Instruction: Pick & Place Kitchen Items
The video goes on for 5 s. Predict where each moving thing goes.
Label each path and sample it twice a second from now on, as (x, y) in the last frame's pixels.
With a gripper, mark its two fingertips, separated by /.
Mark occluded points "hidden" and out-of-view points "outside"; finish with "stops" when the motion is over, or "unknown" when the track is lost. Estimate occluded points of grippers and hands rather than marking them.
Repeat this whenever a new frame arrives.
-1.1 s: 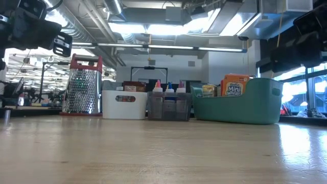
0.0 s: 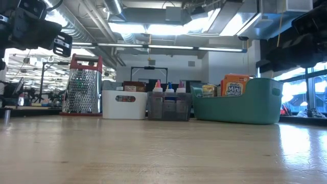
robot's right gripper: (268, 48)/(267, 49) (268, 45)/(267, 46) (271, 25)/(271, 25) stops

